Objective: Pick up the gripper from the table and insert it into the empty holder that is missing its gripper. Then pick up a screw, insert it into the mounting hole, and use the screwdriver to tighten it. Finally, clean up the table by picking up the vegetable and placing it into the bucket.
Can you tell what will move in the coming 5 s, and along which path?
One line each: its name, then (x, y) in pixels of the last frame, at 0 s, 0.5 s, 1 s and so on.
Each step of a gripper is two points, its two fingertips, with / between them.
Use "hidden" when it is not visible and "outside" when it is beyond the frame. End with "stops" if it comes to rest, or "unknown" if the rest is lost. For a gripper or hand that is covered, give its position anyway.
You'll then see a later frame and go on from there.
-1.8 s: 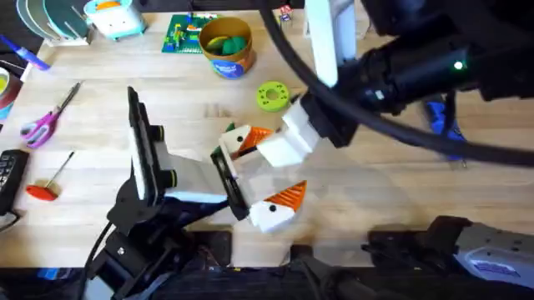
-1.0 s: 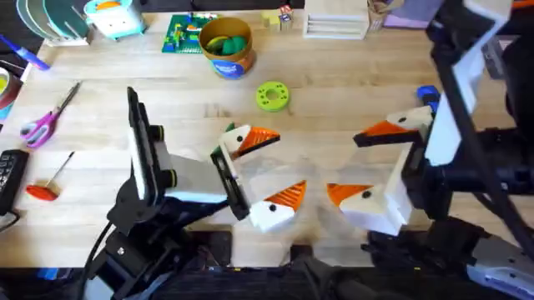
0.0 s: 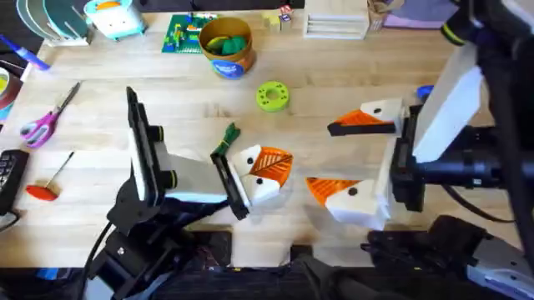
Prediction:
right gripper: (328, 129)/(305, 178) (324, 144)/(309, 199) (334, 131)/(313, 181) (387, 114)/(353, 150) (475, 90)/(416, 103) (467, 96)/(423, 103) (465, 94)/(426, 104) (458, 97)/(420, 108) (451, 100)/(413, 113) (443, 102)/(412, 115) (434, 105)/(420, 111)

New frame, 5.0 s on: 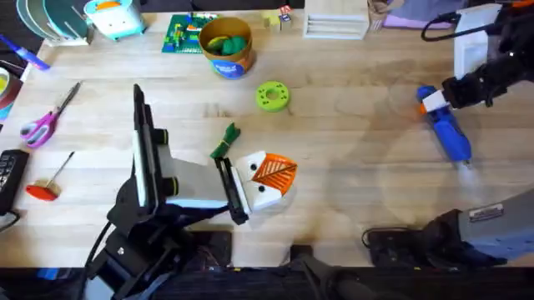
blue electric screwdriver: (446, 125) (444, 126) (469, 102) (483, 86) (479, 80) (476, 73) (434, 61) (356, 58) (303, 65) (278, 72) (262, 78)
right gripper: (433, 105)/(421, 111) (432, 104)/(420, 110) (466, 79)/(450, 83) (488, 59)/(474, 63) (494, 48)/(490, 53) (501, 37)/(506, 43) (464, 22)/(464, 32) (378, 13)/(365, 31) (315, 20)/(295, 43) (287, 34)/(263, 60) (269, 42)/(243, 70)

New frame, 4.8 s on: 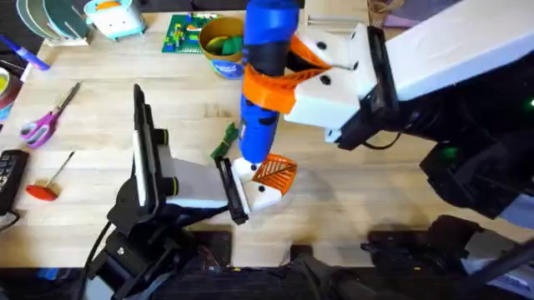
blue electric screwdriver: (264, 77) (260, 79) (257, 81) (255, 85) (255, 88) (255, 86) stops
right gripper: (270, 42)/(244, 70) (266, 42)/(241, 70) (262, 43)/(238, 71) (260, 47)/(236, 75) (259, 51)/(235, 80) (259, 50)/(235, 78) (261, 43)/(236, 73) stops

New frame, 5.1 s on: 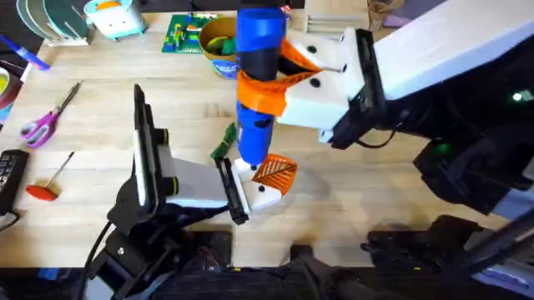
blue electric screwdriver: (257, 83) (259, 77) (261, 71) (277, 63) (354, 47) (369, 57) (369, 73) (367, 75) (364, 73) stops
left gripper: (296, 164)/(297, 166) (296, 164)/(297, 166) (296, 164)/(297, 166) (296, 164)/(297, 166) (296, 164)/(297, 166) (296, 164)/(297, 166) (296, 164)/(297, 166) (293, 158)/(300, 173) (289, 150)/(305, 183) (287, 145)/(307, 189) (286, 143)/(308, 190)
right gripper: (262, 45)/(238, 74) (264, 37)/(239, 67) (266, 29)/(241, 60) (282, 21)/(257, 50) (353, 16)/(333, 26) (367, 37)/(355, 46) (368, 64)/(363, 77) (364, 60)/(363, 79) (358, 47)/(361, 75) (358, 44)/(361, 73) (367, 57)/(362, 77)

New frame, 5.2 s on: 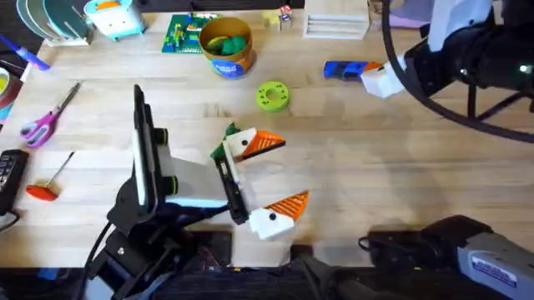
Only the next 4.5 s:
green toy asparagus bundle: (225, 142) (225, 142) (225, 142) hidden (225, 142) (225, 142) (225, 123) (219, 36) (219, 39) (219, 43)
left gripper: (285, 142)/(309, 190) (230, 123)/(271, 154) (202, 112)/(249, 133) (212, 121)/(250, 137) (214, 136)/(248, 149) (218, 145)/(245, 157) (223, 121)/(230, 125) (214, 33)/(226, 36) (211, 35)/(233, 38) (207, 38)/(240, 40)
right gripper: (370, 62)/(362, 78) (370, 63)/(362, 79) (371, 66)/(362, 81) (372, 71)/(362, 84) (374, 74)/(363, 87) stops

